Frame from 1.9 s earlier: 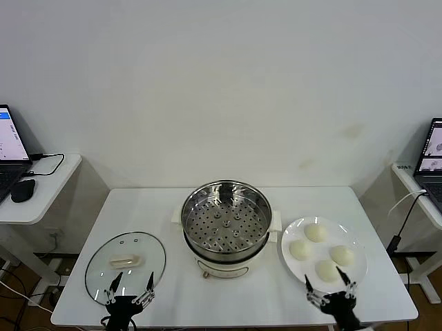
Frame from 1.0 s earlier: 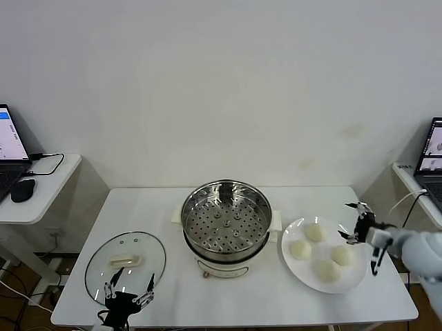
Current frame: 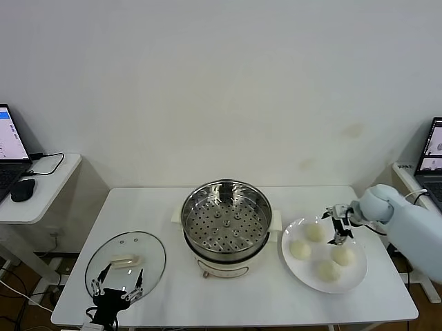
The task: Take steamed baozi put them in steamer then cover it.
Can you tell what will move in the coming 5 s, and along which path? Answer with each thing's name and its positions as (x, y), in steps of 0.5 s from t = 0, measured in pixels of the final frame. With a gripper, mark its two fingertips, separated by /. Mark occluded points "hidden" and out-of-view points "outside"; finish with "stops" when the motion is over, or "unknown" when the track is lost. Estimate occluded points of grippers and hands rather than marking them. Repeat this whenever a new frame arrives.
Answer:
white baozi: (316, 232) (314, 232) (314, 231) (321, 211) (289, 164) (230, 177) (223, 194) (225, 200) (227, 203) stops
robot's left gripper: (112, 263)/(143, 269) (110, 264)/(142, 269) (111, 264)/(142, 269) (111, 261)/(142, 267) (106, 256)/(137, 262) (99, 257)/(131, 261) (98, 257)/(130, 261) (97, 256)/(129, 261) (93, 254)/(126, 258) (92, 248)/(125, 252) (90, 249)/(122, 253)
robot's right gripper: (321, 220)/(327, 243) (315, 225)/(319, 244) (316, 223)/(319, 238) (318, 191)/(322, 206) (267, 155)/(273, 172) (220, 177)/(231, 191) (217, 193)/(232, 202) (217, 199)/(236, 207) (228, 180)/(247, 198) (282, 186)/(293, 212) (312, 217)/(321, 244)

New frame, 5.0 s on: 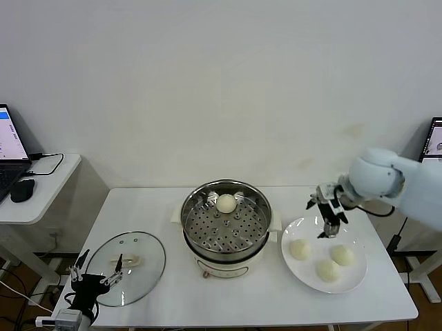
white baozi: (300, 250) (300, 250) (300, 250) (300, 249) (305, 241) (295, 206) (250, 188) (215, 205) (204, 218) (203, 222) (203, 222)
robot's left gripper: (90, 249)/(122, 253) (83, 251)/(116, 255) (81, 251)/(114, 254) (80, 252)/(114, 255) (80, 248)/(114, 251) (81, 243)/(115, 247) stops
robot's right gripper: (312, 217)/(321, 244) (313, 231)/(322, 256) (303, 237)/(311, 261) (300, 241)/(305, 260) (306, 233)/(310, 249) (294, 190)/(296, 209) (243, 178)/(245, 197) (213, 201)/(214, 219) (205, 210)/(206, 230) (225, 191)/(228, 216) (287, 196)/(295, 222)

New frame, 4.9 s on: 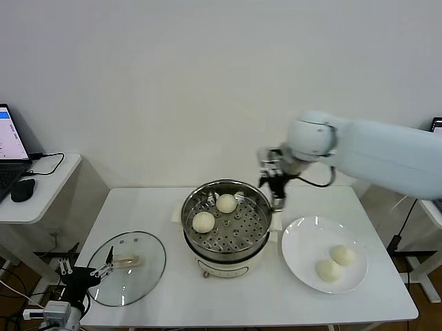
white baozi: (328, 270) (328, 270) (328, 270) (329, 268) (329, 266) (328, 256) (314, 214) (267, 189) (233, 216) (226, 233) (227, 239)
robot's left gripper: (80, 242)/(113, 245) (80, 244)/(113, 247) (80, 245)/(113, 248) (75, 247)/(109, 250) (75, 247)/(109, 250) (75, 246)/(109, 248) (75, 243)/(110, 246) (75, 241)/(110, 244) (70, 242)/(106, 244) stops
robot's right gripper: (274, 192)/(281, 218) (324, 220)/(335, 247) (338, 251)/(350, 279) (331, 257)/(341, 284) (327, 261)/(334, 281) (328, 248)/(333, 267) (316, 194)/(320, 212) (256, 182)/(264, 201) (221, 216)/(237, 231) (219, 231)/(237, 240) (217, 229)/(243, 241)

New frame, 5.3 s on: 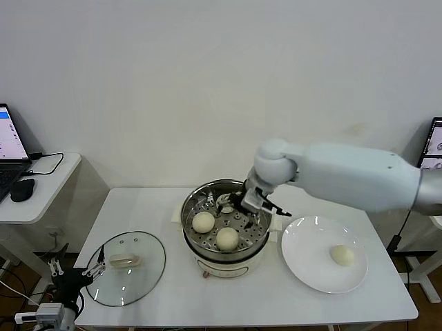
white baozi: (342, 255) (342, 255) (342, 255) (342, 255) (342, 255) (342, 254) (341, 241) (319, 208) (268, 185) (247, 203) (247, 217)
robot's left gripper: (69, 242)/(104, 243) (73, 239)/(108, 241) (76, 239)/(110, 242) (74, 242)/(108, 245) (70, 243)/(105, 246) (71, 243)/(106, 245) (72, 242)/(107, 245) (74, 240)/(109, 242) stops
robot's right gripper: (222, 210)/(245, 227) (263, 185)/(274, 212) (320, 206)/(328, 232) (344, 232)/(354, 257) (348, 244)/(357, 268) (344, 247)/(351, 266) (345, 234)/(350, 252) (322, 192)/(326, 211) (269, 176)/(272, 196) (252, 194)/(253, 213) (251, 208)/(252, 227)

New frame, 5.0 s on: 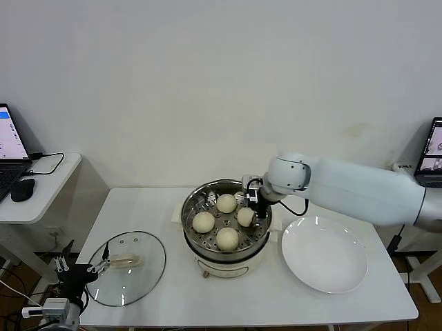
glass lid with cream handle: (126, 268) (126, 268) (126, 268) (126, 268) (126, 268) (126, 268) (126, 268) (126, 268) (126, 268) (117, 257) (108, 246)
robot's left gripper: (74, 239)/(109, 241) (73, 238)/(108, 240) (77, 237)/(111, 239) (81, 240)/(115, 241) (82, 237)/(116, 238) (79, 243)/(104, 257) (107, 255)/(117, 272) (118, 240)/(125, 257) (119, 235)/(125, 250) (121, 240)/(123, 244) (108, 227)/(109, 229)
robot's right gripper: (251, 208)/(252, 227) (252, 199)/(253, 224) (260, 178)/(256, 205) (270, 152)/(252, 175) (325, 177)/(297, 187) (368, 232)/(337, 232) (384, 256)/(351, 252) (385, 266)/(352, 262) (381, 269)/(349, 265) (379, 268)/(347, 264) (376, 266)/(343, 263)

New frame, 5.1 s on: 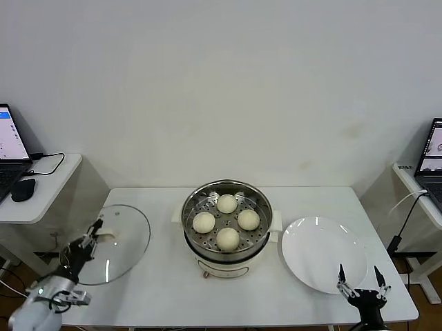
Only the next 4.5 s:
glass lid with cream handle: (106, 244) (122, 217) (164, 206) (200, 206) (220, 209) (226, 213) (227, 216) stops
robot's left gripper: (103, 220)/(104, 222) (108, 184)/(110, 186) (161, 174)/(161, 176) (202, 176)/(203, 178) (221, 179)/(222, 181) (227, 183)/(227, 185) (228, 187)/(228, 189) (229, 185)/(229, 192) (217, 188)/(225, 208) (162, 210)/(192, 226)
robot's right gripper: (375, 266)/(342, 263) (366, 266)/(334, 265) (358, 265)/(327, 265) (353, 263)/(322, 264) (351, 264)/(320, 265) (349, 265)/(319, 267) (348, 266)/(318, 268) (345, 266)/(315, 268) (343, 267)/(313, 269) (339, 265)/(309, 269)

